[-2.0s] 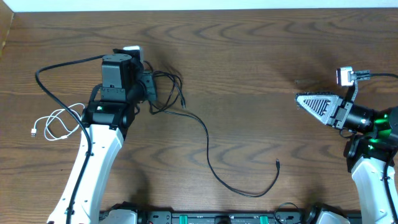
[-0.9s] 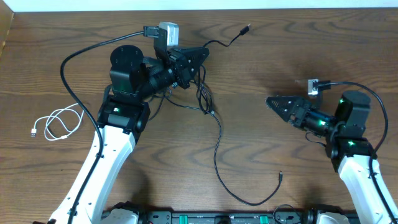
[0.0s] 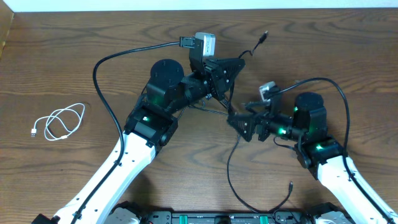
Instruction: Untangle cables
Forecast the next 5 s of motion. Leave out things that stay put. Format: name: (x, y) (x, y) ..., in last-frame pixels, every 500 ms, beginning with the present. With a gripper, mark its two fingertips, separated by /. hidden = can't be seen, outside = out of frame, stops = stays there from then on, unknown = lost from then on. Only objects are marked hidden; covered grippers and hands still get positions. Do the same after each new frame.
black cable one: (239, 157) (241, 157) (246, 158) (253, 156) (256, 156) (257, 156) (257, 157) (254, 158) (257, 156) (263, 153) (265, 153)
black cable two: (211, 100) (202, 100) (208, 98) (226, 99) (238, 101) (241, 104) (243, 107) (230, 123) (237, 121) (248, 109) (251, 106)
black cable three: (233, 81) (239, 84) (235, 84) (248, 88) (257, 92) (259, 96) (257, 100) (249, 102) (258, 98) (274, 90) (278, 90)
robot's left gripper: (243, 61)/(244, 61) (257, 67)/(258, 68) (233, 67)/(240, 68) (211, 70)/(224, 70) (225, 81)/(242, 93) (234, 83)/(248, 98) (222, 68)/(239, 80) (161, 55)/(181, 60) (187, 74)/(214, 90) (208, 86)/(228, 109) (220, 91)/(236, 118)
robot's right gripper: (228, 119)/(244, 108) (220, 118)/(234, 107) (229, 111)/(229, 111) (246, 110)/(246, 110) (246, 116)/(246, 116) (246, 123)/(246, 123) (246, 126)/(246, 126) (251, 128)/(251, 128) (262, 111)/(262, 111) (280, 85)/(280, 85) (280, 81)/(280, 81)

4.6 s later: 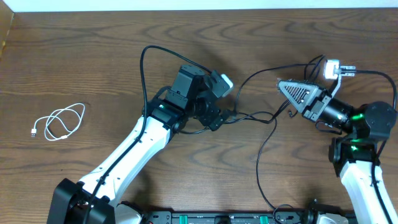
black cable three: (277, 88) (278, 90) (280, 92) (281, 95) (280, 95) (280, 95) (271, 87) (264, 84) (268, 82) (274, 85) (287, 96)
robot's left gripper: (213, 88)/(232, 113) (223, 92)/(238, 119) (220, 78)/(237, 105) (227, 75)/(243, 104) (243, 86)/(255, 116) (237, 81)/(252, 108) (194, 52)/(218, 72) (168, 56)/(195, 69) (177, 49)/(202, 66) (139, 55)/(168, 64) (155, 59)/(181, 69)
robot's right gripper: (280, 83)/(280, 83) (281, 79)/(281, 79) (280, 89)/(280, 89) (278, 98)/(278, 98) stops

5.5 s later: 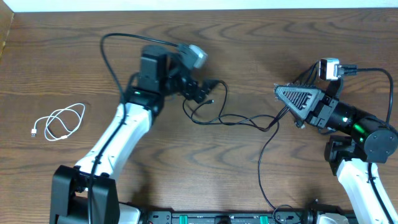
black cable one: (266, 152) (266, 151) (267, 148) (269, 147) (269, 147) (254, 123) (244, 110) (251, 118) (251, 124) (265, 125) (288, 127)
black cable two: (246, 106) (248, 104) (250, 103) (251, 102) (251, 102) (218, 86) (201, 76) (208, 86) (209, 95) (188, 82) (152, 61)
black cable three: (295, 96) (294, 91) (298, 89) (300, 89) (298, 93) (240, 76) (205, 66) (210, 73) (213, 84) (180, 75) (125, 59)
robot's left gripper: (200, 61)/(219, 82) (245, 85)/(254, 115) (261, 100)/(259, 134) (272, 112)/(270, 135) (272, 120)/(272, 122) (240, 74)/(240, 76) (228, 55)/(228, 56) (230, 54)/(230, 55) (231, 68)/(231, 69) (223, 61)/(223, 63) (139, 20)/(139, 21)
robot's right gripper: (276, 89)/(276, 89) (277, 84)/(277, 84) (285, 77)/(285, 77) (287, 77)/(287, 77) (288, 76)/(287, 76) (291, 75)/(288, 75) (271, 99)/(274, 85) (243, 115)/(252, 93) (238, 106)/(247, 91) (247, 104)/(247, 104) (298, 113)/(298, 113)

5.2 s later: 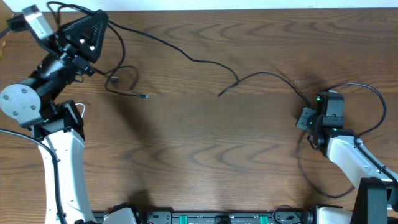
black cable one: (297, 128) (306, 111) hidden hidden hidden hidden hidden hidden hidden hidden hidden
black cable two: (138, 53) (145, 69) (168, 93) (185, 105) (190, 109) stops
black cable three: (103, 53) (106, 56) (111, 59) (159, 75) (203, 82) (216, 84) (218, 84) (218, 84) (218, 85) (216, 81) (194, 65)
robot's left gripper: (105, 16)/(105, 17) (99, 19)/(100, 20) (106, 20)/(107, 21) (181, 47)/(181, 47) (236, 88)/(246, 93) (233, 91)/(251, 103) (207, 99)/(222, 121) (209, 100)/(220, 122) (210, 107)/(217, 124) (216, 106)/(216, 107) (165, 37)/(167, 38)
robot's right gripper: (307, 115)/(313, 117) (310, 120)/(319, 126) (313, 119)/(330, 135) (304, 113)/(324, 132) (303, 113)/(322, 131) stops

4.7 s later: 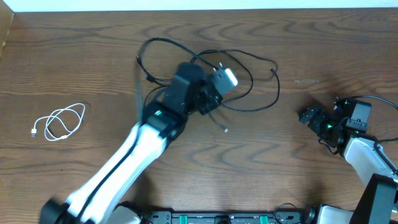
black cable three: (215, 78) (180, 57) (187, 62) (197, 77) (203, 87) (210, 87) (223, 92) stops
robot's left gripper: (220, 81)/(221, 82) (117, 35)/(119, 35) (136, 40)/(138, 41) (177, 65)/(178, 66) (198, 83)/(199, 85) (194, 80)/(198, 84) (182, 65)/(192, 69) (187, 71)/(196, 75) (191, 81)/(202, 84) (182, 78)/(211, 88) (182, 78)/(211, 88)
robot's right gripper: (302, 113)/(321, 130) (301, 112)/(320, 130) (259, 99)/(273, 85) (224, 80)/(247, 67) (240, 62)/(251, 57) (261, 53)/(261, 53) (293, 41)/(293, 41) (281, 72)/(291, 74) (266, 97)/(286, 110) (263, 101)/(282, 116) (264, 94)/(273, 103)

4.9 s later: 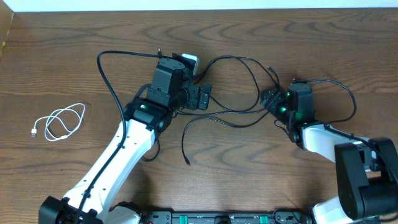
black cable two: (192, 110) (191, 109) (190, 109) (192, 111) (194, 112) (199, 112) (210, 113) (213, 113) (213, 113) (209, 113) (194, 113)
black cable three: (223, 93) (220, 93) (218, 92) (223, 90) (229, 87) (244, 73) (258, 49) (259, 44) (254, 44) (253, 43) (284, 32)
robot's left gripper: (182, 78)/(211, 88) (182, 78)/(211, 88) (182, 78)/(211, 88) (182, 78)/(211, 88) (182, 78)/(211, 88) (182, 78)/(211, 88) (182, 78)/(211, 88) (196, 64)/(225, 74) (216, 70)/(241, 67) (235, 80)/(236, 80) (170, 97)/(171, 96)
robot's right gripper: (264, 94)/(275, 105) (269, 98)/(270, 99) (265, 98)/(265, 98) (263, 78)/(263, 78) (264, 75)/(264, 75) (269, 42)/(269, 42) outside outside outside outside outside

